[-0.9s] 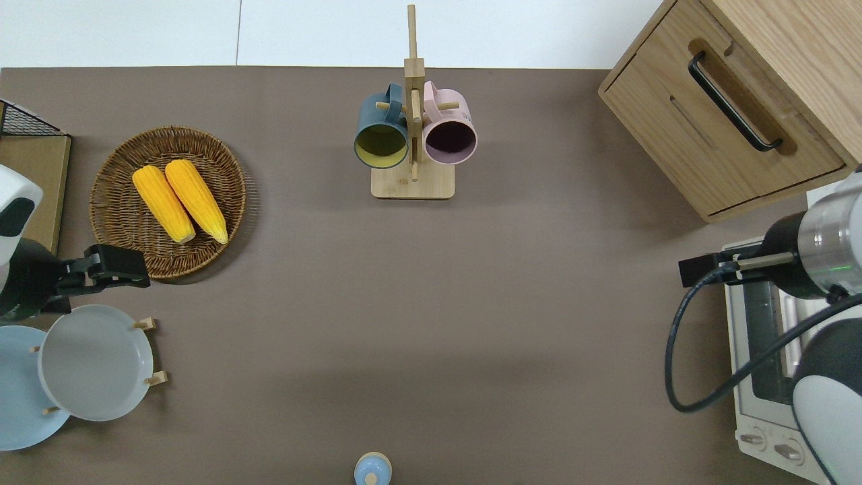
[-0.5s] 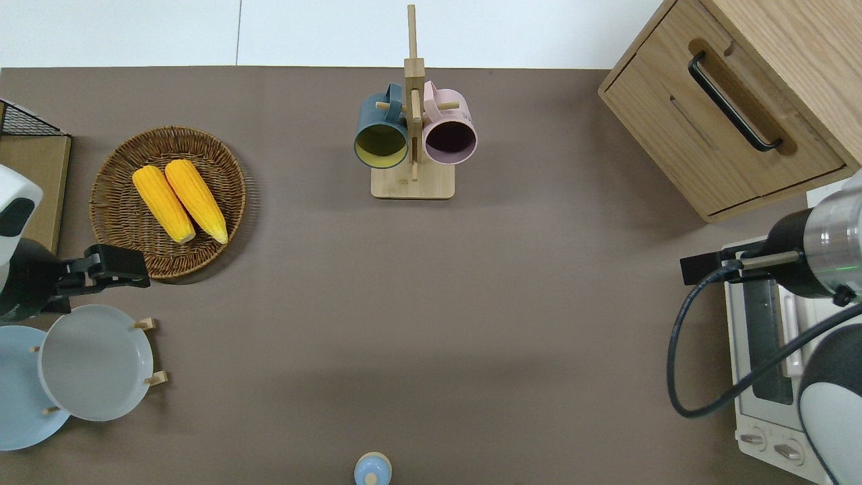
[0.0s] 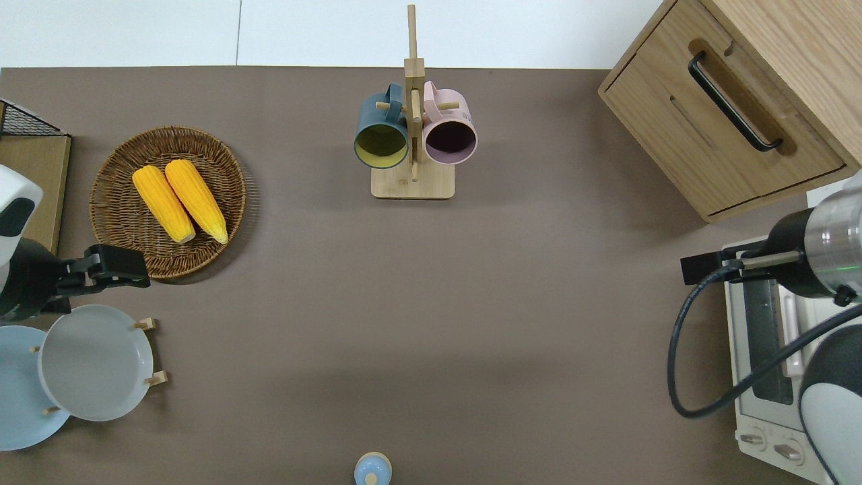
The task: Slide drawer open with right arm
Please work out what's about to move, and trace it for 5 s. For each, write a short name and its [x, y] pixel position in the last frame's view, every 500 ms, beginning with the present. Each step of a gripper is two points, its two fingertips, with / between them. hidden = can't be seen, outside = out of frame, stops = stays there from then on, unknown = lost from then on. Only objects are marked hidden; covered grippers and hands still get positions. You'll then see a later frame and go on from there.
right gripper: [681, 261]/[686, 282] [664, 252]/[667, 273] [682, 225]/[684, 243] [703, 196]/[704, 213] [710, 166]/[712, 180] [705, 134]/[708, 145] [725, 112]/[729, 124] [748, 89]/[745, 109] [748, 85]/[745, 109] [727, 92]/[729, 109] [707, 103]/[711, 116]

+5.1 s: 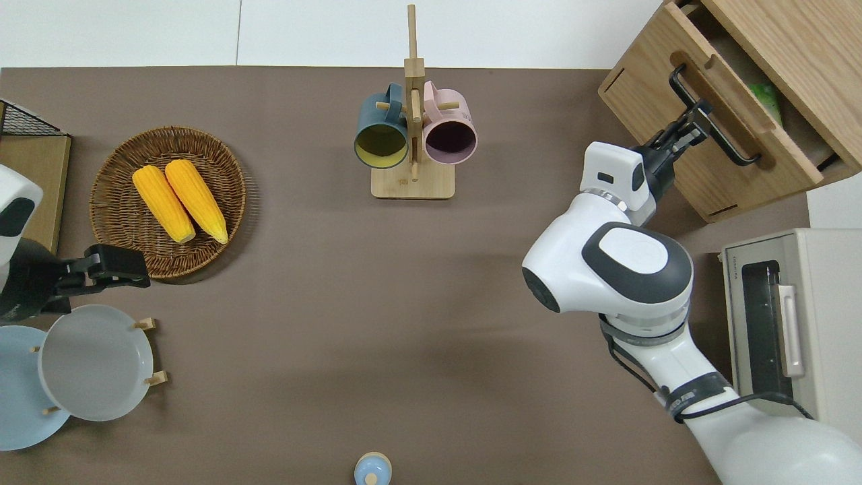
wooden drawer with black handle: [783, 69] [740, 102] [708, 128] [689, 144] [683, 151] stops
small green packet: [761, 106] [713, 142] [679, 170] [657, 190] [650, 197] stops
right gripper: [702, 106]/[706, 119] [650, 144]/[653, 156] [614, 175]/[617, 187] [591, 197]/[594, 209] [583, 205]/[586, 217] [582, 209]/[584, 221] [587, 218]/[583, 232] [579, 240]/[573, 254] [566, 272]/[563, 289] [575, 291]/[576, 311] [635, 280]/[635, 300]

